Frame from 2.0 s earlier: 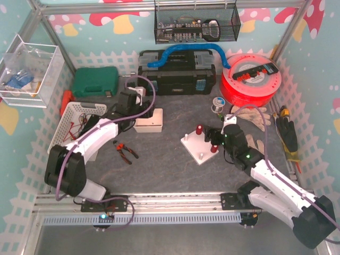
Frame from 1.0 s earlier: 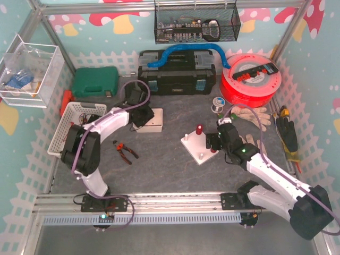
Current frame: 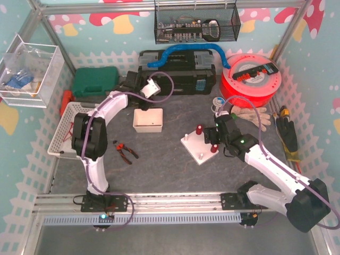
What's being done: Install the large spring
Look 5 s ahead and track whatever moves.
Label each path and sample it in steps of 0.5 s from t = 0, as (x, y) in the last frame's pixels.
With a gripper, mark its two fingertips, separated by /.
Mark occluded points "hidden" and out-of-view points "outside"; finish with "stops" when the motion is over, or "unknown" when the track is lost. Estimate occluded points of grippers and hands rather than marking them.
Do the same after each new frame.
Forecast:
large red spring: hidden hidden hidden (158, 123) (157, 119) (161, 118) (156, 117) (155, 116) (156, 117) hidden hidden
large red spring: hidden hidden hidden (147, 129) (150, 127) (157, 127) (152, 126) stops
robot's left gripper: (148, 98)/(154, 105) (146, 102)/(151, 111) (147, 109)/(150, 114) (145, 112)/(146, 113) (141, 112)/(142, 113) (143, 117)/(145, 118) (134, 117)/(141, 119) (141, 100)/(147, 100) (151, 113)/(157, 113) (152, 116)/(158, 117) (151, 118)/(158, 118)
robot's right gripper: (206, 131)/(225, 129) (207, 131)/(227, 129) (209, 130)/(229, 128) (209, 131)/(229, 129) (209, 129)/(229, 127) (209, 127)/(228, 124) (209, 124)/(229, 121) (209, 122)/(229, 119) (210, 120)/(231, 118) (212, 120)/(233, 118) (213, 120)/(234, 119)

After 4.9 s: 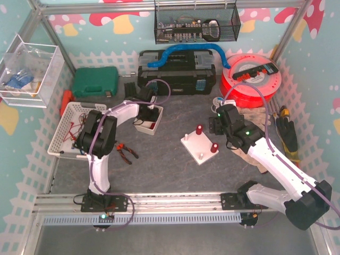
large red spring: hidden hidden hidden (165, 107) (171, 113) (173, 112) (182, 114) (195, 123) hidden hidden hidden
robot's left gripper: (151, 118)/(158, 118) (152, 117)/(157, 118) (149, 106)/(154, 107) (162, 109)/(166, 112) (170, 112)/(173, 117) (172, 112)/(175, 117) (167, 106)/(177, 120) (145, 105)/(162, 113) (131, 105)/(150, 107) stops
robot's right gripper: (213, 120)/(233, 118) (213, 121)/(234, 119) (207, 116)/(227, 115) (185, 102)/(197, 101) (172, 107)/(181, 106) (169, 110)/(174, 109) (179, 111)/(183, 110) (193, 124)/(198, 122) (184, 127)/(188, 125) (183, 129)/(187, 127) (183, 134)/(187, 131)

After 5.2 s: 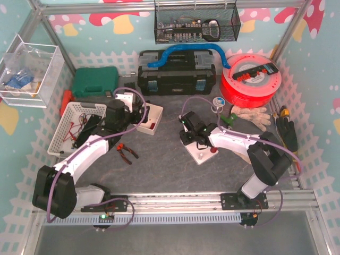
large red spring: (152, 126) (152, 126) (152, 126) (152, 126) (152, 126) (152, 126) (152, 126) (152, 126) (152, 126) (151, 126) (150, 114)
robot's left gripper: (130, 106)/(148, 107) (127, 108)/(144, 107) (142, 112)/(148, 113) (147, 121)/(153, 122) (147, 123)/(154, 123) (147, 121)/(153, 122) (146, 115)/(152, 116) (147, 121)/(154, 122) (148, 125)/(154, 126) (147, 124)/(152, 125) (147, 112)/(152, 113)
robot's right gripper: (182, 135)/(188, 133) (183, 128)/(196, 123) (187, 126)/(206, 122) (188, 127)/(207, 123) (190, 126)/(210, 123) stops

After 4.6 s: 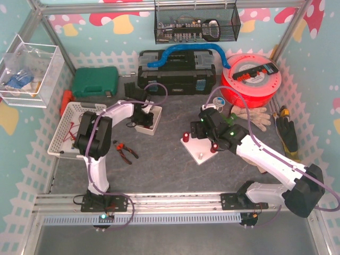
large red spring: (148, 126) (150, 110) (160, 104) (175, 113) (181, 116) (182, 116) (186, 120) (196, 136) (200, 147) hidden hidden
robot's left gripper: (147, 123)/(151, 124) (147, 108)/(152, 109) (161, 102)/(166, 103) (178, 116)/(181, 120) (181, 116)/(184, 121) (182, 117)/(184, 123) (178, 114)/(184, 126) (162, 111)/(175, 124) (152, 108)/(168, 117) stops
robot's right gripper: (192, 126)/(211, 123) (190, 120)/(210, 117) (192, 109)/(208, 110) (181, 108)/(192, 107) (177, 114)/(184, 113) (177, 118)/(182, 118) (181, 118)/(185, 117) (196, 132)/(201, 130) (198, 145)/(204, 143) (200, 150)/(205, 148) (198, 148)/(204, 146)

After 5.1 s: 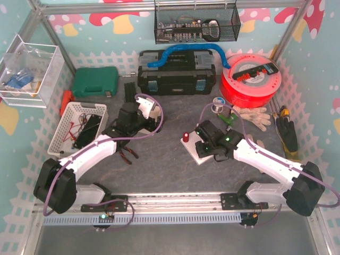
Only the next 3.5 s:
robot's left gripper: (151, 109)/(167, 117) (151, 109)/(167, 117) (150, 111)/(166, 118) (124, 95)/(144, 99) (106, 110)/(124, 109) (102, 113)/(121, 111) stops
robot's right gripper: (198, 149)/(203, 147) (198, 152)/(203, 151) (192, 142)/(206, 139) (203, 104)/(225, 101) (231, 107)/(251, 106) (234, 114)/(254, 115) stops

